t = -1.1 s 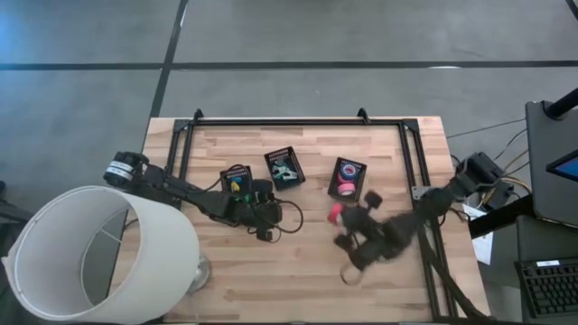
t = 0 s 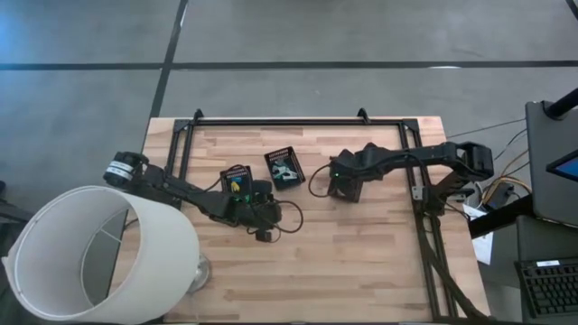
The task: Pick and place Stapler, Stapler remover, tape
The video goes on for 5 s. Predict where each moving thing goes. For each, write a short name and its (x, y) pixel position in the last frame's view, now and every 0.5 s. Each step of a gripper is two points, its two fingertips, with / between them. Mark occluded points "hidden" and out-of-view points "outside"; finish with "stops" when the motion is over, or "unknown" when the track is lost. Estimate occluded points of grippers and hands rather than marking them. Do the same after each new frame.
robot's left gripper: (281, 202)/(281, 213) (275, 194)/(276, 207) (250, 187)/(252, 199) (235, 182)/(237, 194) (228, 181)/(230, 192) stops
robot's right gripper: (352, 171)/(356, 166) (346, 173)/(351, 167) (349, 199)/(349, 191) (362, 197)/(361, 190) (371, 196)/(370, 188) (368, 200)/(367, 193) stops

